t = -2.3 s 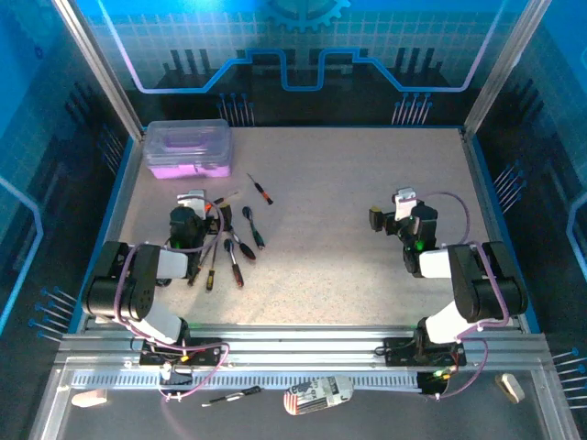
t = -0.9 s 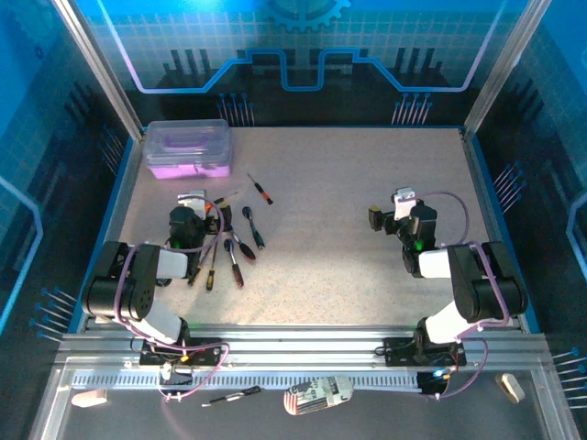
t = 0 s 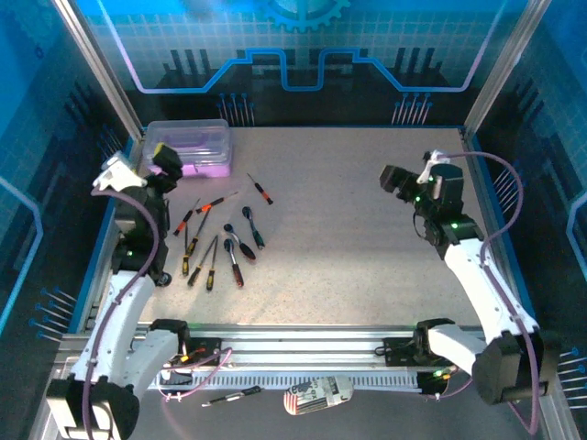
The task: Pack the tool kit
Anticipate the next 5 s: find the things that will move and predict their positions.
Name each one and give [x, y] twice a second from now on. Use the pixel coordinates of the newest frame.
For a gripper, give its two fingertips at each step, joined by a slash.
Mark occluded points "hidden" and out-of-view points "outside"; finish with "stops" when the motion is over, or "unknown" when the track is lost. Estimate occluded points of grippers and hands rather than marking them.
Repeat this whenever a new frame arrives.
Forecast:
purple toolbox with clear lid: [188, 148] [188, 148] [188, 148] [191, 148] [223, 142] [262, 139] [294, 142] [314, 144] [316, 144] [317, 144] [330, 179]
robot's left gripper: [132, 167]/[161, 146] [110, 166]/[127, 134] [128, 150]/[148, 127] [143, 153]/[163, 138] [171, 148]/[185, 134] [236, 146]/[250, 135] [279, 156]/[294, 149] [298, 181]/[316, 175] [258, 118]/[283, 112] [275, 142]/[293, 139] [303, 189]/[320, 187]
robot's right gripper: [389, 169]/[415, 178] [365, 195]/[392, 203] [359, 207]/[386, 215] [359, 210]/[387, 219] [362, 203]/[391, 211] [371, 207]/[401, 216] [383, 203]/[413, 213] [385, 203]/[415, 213] [377, 198]/[405, 208] [369, 189]/[397, 199] [369, 171]/[397, 181]

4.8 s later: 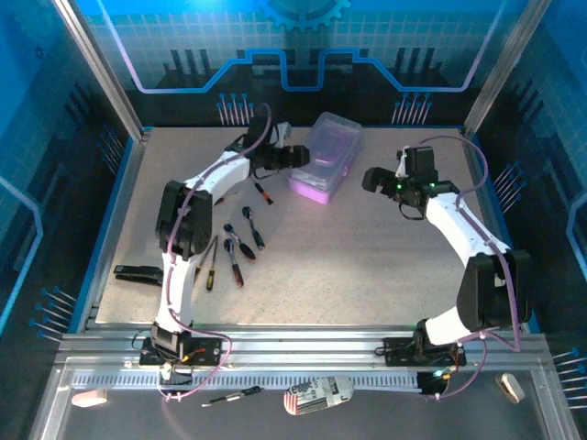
purple toolbox with clear lid: [326, 158] [335, 203] [336, 212] [336, 215] [337, 218] [337, 220] [333, 219] [329, 217] [326, 215] stops
robot's left gripper: [289, 162]/[308, 159] [308, 215]/[327, 214] [283, 216]/[313, 219] [293, 210]/[323, 215] [309, 206]/[340, 214] [315, 203]/[343, 212] [312, 201]/[334, 207] [307, 202]/[328, 207] [302, 202]/[323, 205] stops
robot's right gripper: [369, 181]/[397, 190] [365, 177]/[392, 187] [348, 212]/[374, 218] [354, 224]/[381, 229] [370, 216]/[401, 224] [376, 224]/[402, 236] [364, 220]/[383, 232] [357, 213]/[368, 225] [353, 211]/[361, 223] [352, 206]/[355, 219] [353, 203]/[353, 216]

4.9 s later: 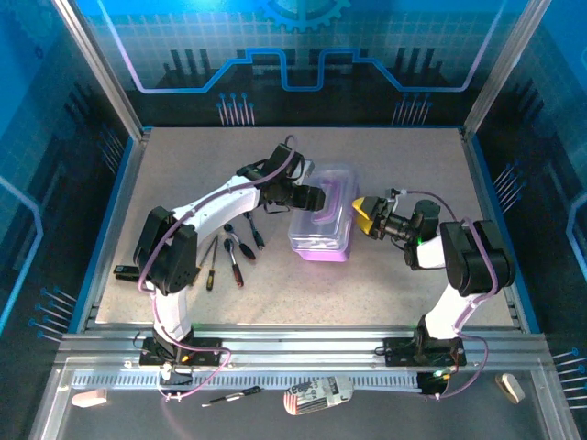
purple toolbox with clear lid: [324, 213] [327, 210] [338, 210] [346, 210] [341, 212] [342, 219] [348, 225] [350, 226] [353, 227] [355, 226] [358, 224]
robot's left gripper: [299, 201]/[320, 204] [299, 196]/[319, 200] [307, 194]/[327, 200] [317, 194]/[338, 201] [317, 193]/[338, 202] [324, 199]/[343, 207] [322, 207]/[348, 215] [321, 208]/[351, 219] [324, 208]/[354, 218] [327, 211]/[357, 220] [333, 214]/[357, 220]
robot's right gripper: [353, 203]/[353, 216] [360, 198]/[358, 210] [368, 200]/[366, 212] [382, 199]/[378, 211] [407, 193]/[416, 207] [398, 211]/[410, 227] [390, 215]/[402, 231] [388, 217]/[401, 232] stops

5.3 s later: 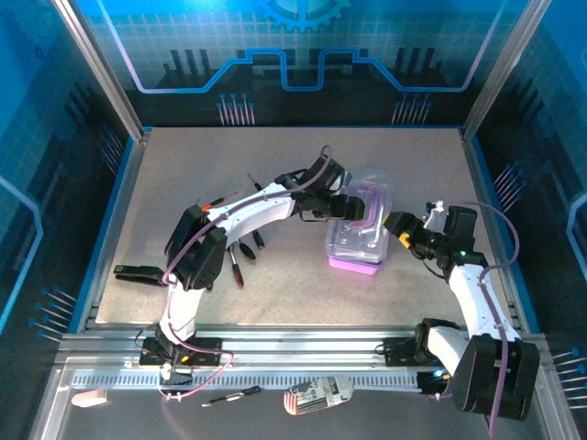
purple toolbox with clear lid: [360, 223] [374, 218] [374, 216] [371, 214] [368, 212] [365, 210] [364, 210] [362, 210] [354, 212] [348, 213] [345, 214]
robot's left gripper: [337, 214]/[359, 215] [349, 212]/[369, 208] [340, 217]/[365, 213] [309, 222]/[331, 215] [306, 220]/[323, 213] [301, 217]/[316, 207] [307, 216]/[319, 207] [301, 213]/[312, 202] [303, 210]/[313, 199] [303, 211]/[314, 199] [296, 219]/[311, 210]
robot's right gripper: [384, 220]/[399, 235] [384, 210]/[398, 224] [379, 205]/[393, 218] [370, 196]/[386, 207] [356, 190]/[374, 199] [337, 191]/[356, 198] [325, 188]/[344, 193] [330, 186]/[351, 190] [381, 195]/[404, 203] [390, 216]/[411, 225] [395, 226]/[414, 236]

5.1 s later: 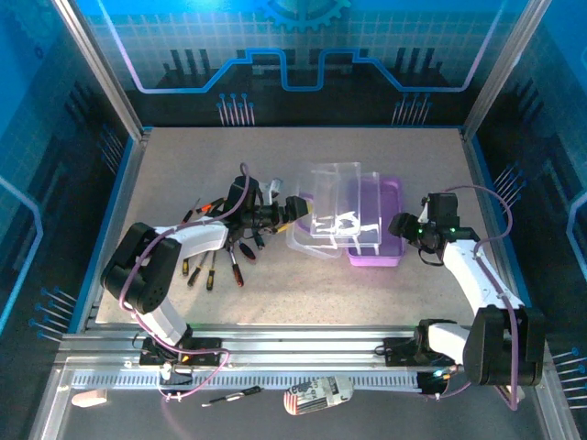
ratchet wrench with red and black handle: [234, 263] [234, 263] [234, 263] [234, 263] [234, 263] [234, 263] [234, 263] [234, 261] hidden [264, 227] [267, 227]
robot's left gripper: [294, 220]/[310, 210] [283, 225]/[303, 216] [279, 224]/[300, 215] [238, 226]/[262, 216] [227, 264]/[241, 260] [232, 278]/[244, 274] [230, 281]/[239, 278] [233, 276]/[237, 275] [236, 264]/[240, 263] [255, 246]/[259, 246] [272, 242]/[276, 242]
robot's right gripper: [395, 226]/[415, 236] [393, 231]/[413, 241] [395, 228]/[415, 238] [351, 247]/[372, 247] [351, 242]/[373, 241] [346, 236]/[367, 235] [351, 239]/[372, 239] [351, 241]/[372, 241] [343, 233]/[363, 234] [321, 213]/[339, 213] [283, 201]/[301, 203]

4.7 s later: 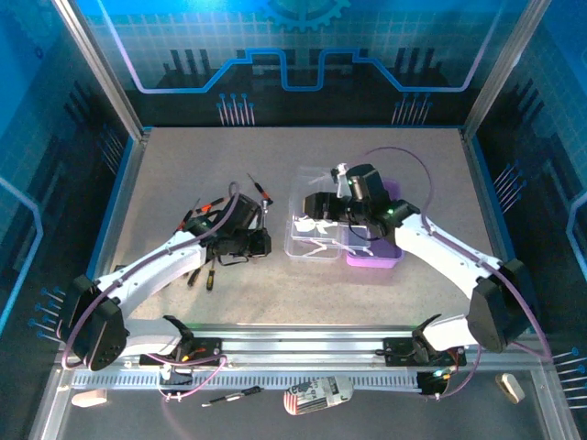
ratchet wrench with red and black handle: [264, 227] [268, 226] [272, 225] [276, 225] [291, 216] [338, 204] [378, 209] [379, 223] [372, 229] [367, 230] [361, 231]
robot's left gripper: [263, 247]/[267, 247] [273, 242]/[277, 242] [276, 244]/[279, 244] [272, 241]/[282, 242] [237, 233]/[268, 232] [213, 254]/[240, 242] [214, 250]/[241, 237] [216, 245]/[243, 231] stops
robot's right gripper: [306, 205]/[325, 206] [274, 207]/[292, 208] [268, 207]/[279, 209] [270, 207]/[274, 208] [282, 202]/[284, 203] [334, 178]/[336, 178] [380, 193]/[383, 194] [377, 209]/[380, 209] [371, 216]/[375, 216] [367, 216]/[373, 218] [370, 212]/[378, 214]

